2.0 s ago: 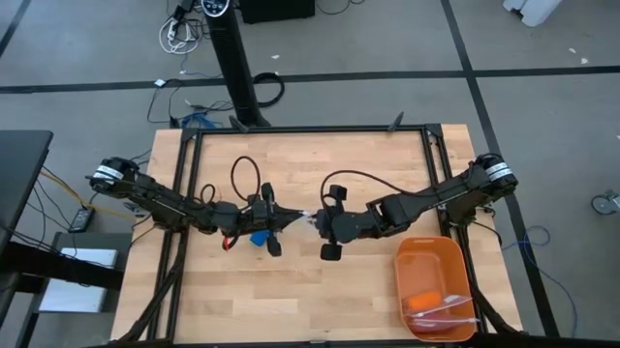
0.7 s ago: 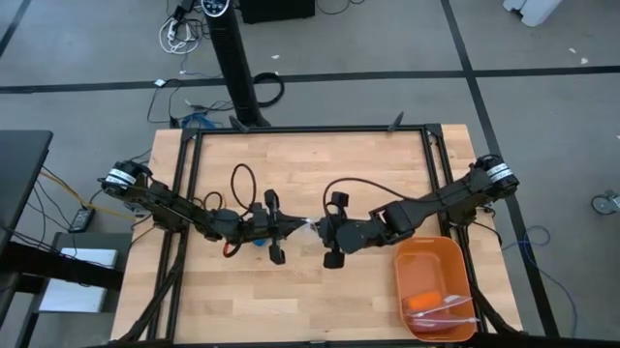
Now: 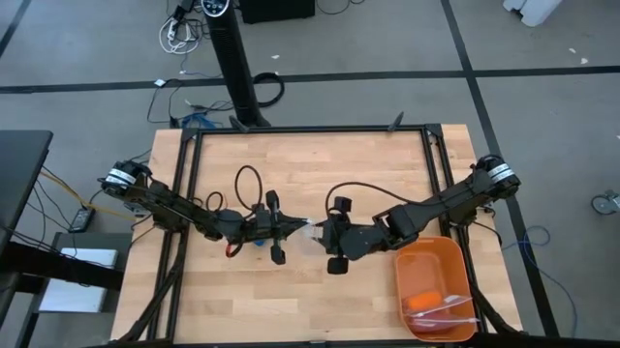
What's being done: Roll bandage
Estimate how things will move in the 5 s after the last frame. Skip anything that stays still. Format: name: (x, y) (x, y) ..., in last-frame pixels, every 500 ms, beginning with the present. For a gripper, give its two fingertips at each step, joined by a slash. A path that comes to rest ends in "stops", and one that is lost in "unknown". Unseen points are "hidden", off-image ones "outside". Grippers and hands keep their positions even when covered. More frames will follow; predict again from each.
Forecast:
clear zip bag: (311, 237) (312, 232) (313, 228) (314, 225) (314, 225) (314, 225) (319, 225) (320, 228) (307, 234) (310, 239) (315, 236)
robot's left gripper: (308, 221)/(308, 221) (290, 207)/(290, 207) (286, 209)/(286, 209) (286, 209)/(286, 209) (286, 209)/(286, 209) (286, 210)/(286, 210) (293, 211)/(293, 211) (305, 214)/(305, 214) (309, 216)/(309, 217) stops
robot's right gripper: (313, 238)/(314, 226) (345, 227)/(349, 215) (338, 230)/(341, 218) (341, 223)/(344, 213) (339, 217)/(341, 210) (341, 216)/(345, 206) (333, 212)/(334, 211) (327, 215)/(327, 215) (311, 217)/(311, 217) (314, 224)/(314, 224) (324, 230)/(324, 226)

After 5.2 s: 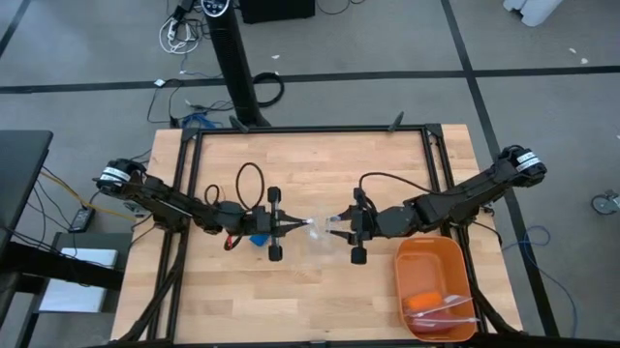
blue bandage roll: (263, 229) (263, 229) (263, 229) (263, 229) (263, 229) (264, 228) (266, 221) (268, 214) (271, 205) (273, 183) (273, 185)
clear zip bag: (318, 233) (321, 220) (312, 204) (290, 191) (280, 181) (276, 175) (278, 181) (281, 187) (282, 193) (280, 196) (279, 196)
robot's left gripper: (308, 222)/(308, 222) (302, 219)/(302, 219) (288, 205)/(288, 205) (268, 193)/(268, 193) (252, 179)/(252, 179) (251, 178)/(251, 178) (252, 179)/(252, 179) (254, 182)/(254, 182) (257, 192)/(257, 192) stops
robot's right gripper: (326, 230)/(327, 220) (337, 230)/(338, 212) (329, 248)/(328, 228) (292, 261)/(287, 242) (267, 252)/(259, 234) (265, 246)/(256, 230) (265, 241)/(260, 232) (270, 254)/(268, 251) (266, 211)/(265, 207) (267, 185)/(267, 180) (268, 192)/(268, 188)

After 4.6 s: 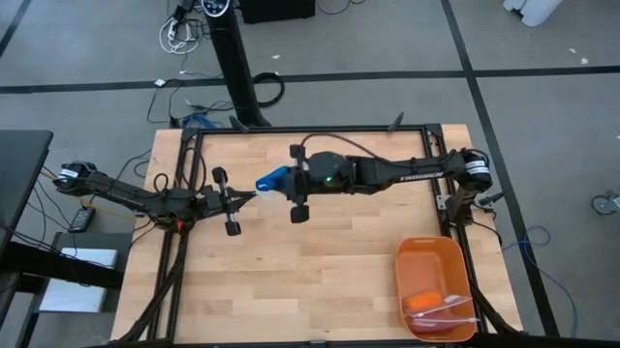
blue bandage roll: (273, 179) (272, 186) (271, 186) (266, 187) (268, 188) (268, 191) (268, 191) (268, 189) (268, 186) (268, 189) (274, 193)
clear zip bag: (280, 196) (278, 196) (277, 196) (273, 196) (271, 196) (262, 200) (258, 202) (260, 201) (261, 200) (263, 201) (270, 200)
robot's left gripper: (257, 193)/(257, 193) (257, 192)/(257, 192) (257, 192)/(257, 192) (257, 192)/(257, 192) (256, 191)/(256, 191) (255, 192)/(255, 192) (253, 193)/(253, 193) (251, 193)/(251, 193) (245, 191)/(245, 191) (251, 193)/(251, 193) (255, 192)/(255, 192)
robot's right gripper: (268, 186)/(268, 182) (268, 192)/(268, 188) (268, 192)/(268, 188) (264, 192)/(264, 188) (266, 193)/(266, 190) (269, 193)/(268, 190) (269, 197)/(268, 193) (268, 194)/(268, 190) (269, 193)/(268, 189) (268, 190)/(267, 186) (271, 199)/(271, 195)

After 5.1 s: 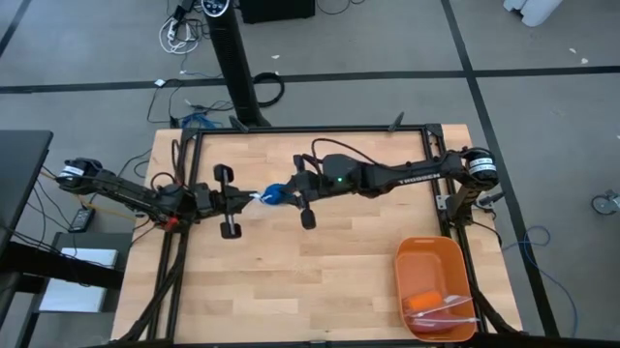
blue bandage roll: (275, 194) (280, 200) (286, 205) (297, 211) (301, 213) (298, 204) (296, 208) (300, 208) (312, 217) (302, 214) (301, 216)
clear zip bag: (272, 200) (282, 201) (288, 205) (299, 209) (302, 210) (298, 203) (296, 205) (298, 204) (309, 211) stops
robot's left gripper: (256, 193)/(256, 193) (263, 192)/(263, 192) (270, 191)/(270, 191) (283, 195)/(283, 195) (283, 194)/(283, 194) (277, 193)/(277, 193) (275, 193)/(275, 193) (274, 192)/(274, 192) (285, 201)/(285, 201) stops
robot's right gripper: (272, 200)/(271, 196) (279, 208)/(279, 205) (286, 211)/(285, 207) (295, 220)/(294, 208) (319, 216)/(319, 198) (329, 215)/(332, 199) (321, 215)/(323, 204) (321, 198)/(321, 198) (323, 203)/(323, 203) (329, 207)/(330, 204) (336, 212)/(338, 201)

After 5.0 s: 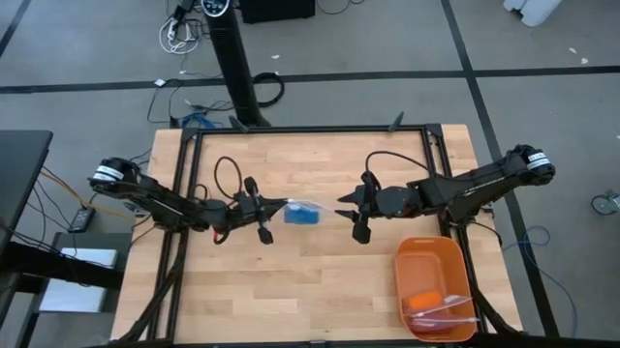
blue bandage roll: (301, 216) (305, 215) (306, 217) (303, 218) (295, 222) (295, 227) (295, 232) stops
clear zip bag: (307, 211) (310, 210) (309, 213) (306, 215) (300, 220) (300, 225) (300, 230) stops
robot's left gripper: (288, 200)/(288, 200) (292, 202)/(292, 202) (293, 205)/(293, 205) (297, 206)/(297, 206) (298, 212)/(298, 212) (299, 221)/(299, 221) (307, 224)/(307, 224) (304, 224)/(304, 224) (305, 225)/(305, 225) stops
robot's right gripper: (336, 212)/(338, 201) (327, 214)/(327, 208) (314, 207)/(314, 207) (309, 208)/(309, 208) (307, 225)/(307, 225) (308, 228)/(308, 228) (307, 230)/(307, 230) (308, 239)/(308, 239) (304, 230)/(304, 229) (301, 228)/(301, 226) (300, 229)/(301, 225)

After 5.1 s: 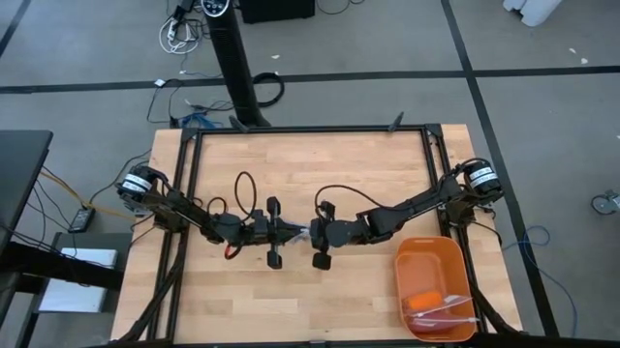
blue bandage roll: (294, 233) (304, 237) (313, 232) (319, 234) (319, 236) (312, 234) (302, 226) (295, 216) (299, 214) stops
clear zip bag: (299, 232) (308, 235) (315, 229) (321, 230) (322, 232) (318, 231) (308, 222) (300, 208) (307, 205) stops
robot's left gripper: (305, 229)/(305, 229) (304, 220)/(304, 220) (308, 219)/(308, 219) (309, 220)/(309, 220) (308, 222)/(308, 222) (308, 225)/(308, 225) (300, 213)/(300, 213) (293, 187)/(294, 191) (283, 178)/(286, 192) (284, 209)/(287, 223) (284, 214)/(286, 228)
robot's right gripper: (300, 236)/(301, 231) (316, 236)/(317, 227) (318, 225)/(320, 216) (317, 222)/(318, 213) (330, 232)/(331, 229) (333, 228)/(333, 225) (336, 226)/(336, 222) (336, 226)/(337, 220) (334, 226)/(335, 216) (303, 237)/(304, 228) (297, 227)/(298, 219)

